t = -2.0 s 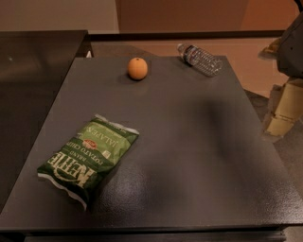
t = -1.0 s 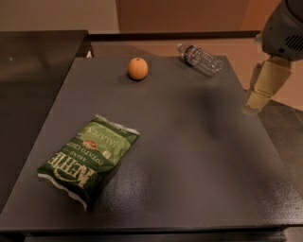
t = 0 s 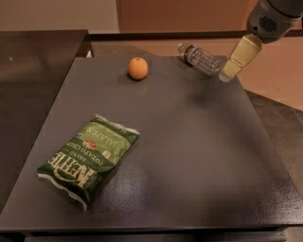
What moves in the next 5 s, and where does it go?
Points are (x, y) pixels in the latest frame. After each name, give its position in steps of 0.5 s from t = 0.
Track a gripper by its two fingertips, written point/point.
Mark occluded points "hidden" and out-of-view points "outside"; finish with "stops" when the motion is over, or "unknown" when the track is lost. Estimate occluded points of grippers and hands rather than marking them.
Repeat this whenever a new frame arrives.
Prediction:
robot gripper: (224, 79)/(241, 33) (212, 69)/(227, 34) (204, 65)/(218, 35) (199, 64)/(212, 37) (198, 66)/(210, 40) (198, 67)/(208, 41) (194, 66)/(206, 41) (192, 67)/(203, 42) (189, 69)/(201, 43) (195, 69)/(204, 47) (202, 64)/(208, 53)

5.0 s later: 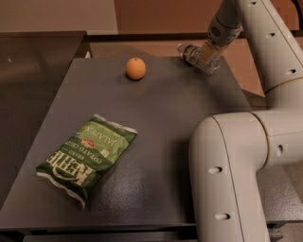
clear plastic water bottle: (200, 59) (198, 52) (196, 39) (196, 33) (197, 33) (198, 33) (197, 35) (192, 47) (190, 54) (187, 67) (185, 86)
robot gripper: (202, 64)/(208, 53) (201, 56)/(207, 46) (202, 43)/(208, 35) (204, 39)/(209, 29) (207, 39)/(212, 29) (211, 40)/(215, 29) (214, 45)/(216, 33) (207, 57)/(211, 44) (206, 63)/(209, 49) (205, 77)/(207, 60) (206, 95)/(207, 77)

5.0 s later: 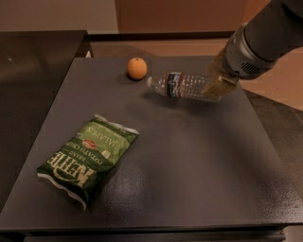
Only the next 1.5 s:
clear plastic water bottle: (185, 86) (181, 97) (173, 106) (176, 109)
robot gripper: (206, 95)/(207, 77) (200, 106)/(202, 85) (194, 115)/(195, 90) (197, 133)/(201, 69)

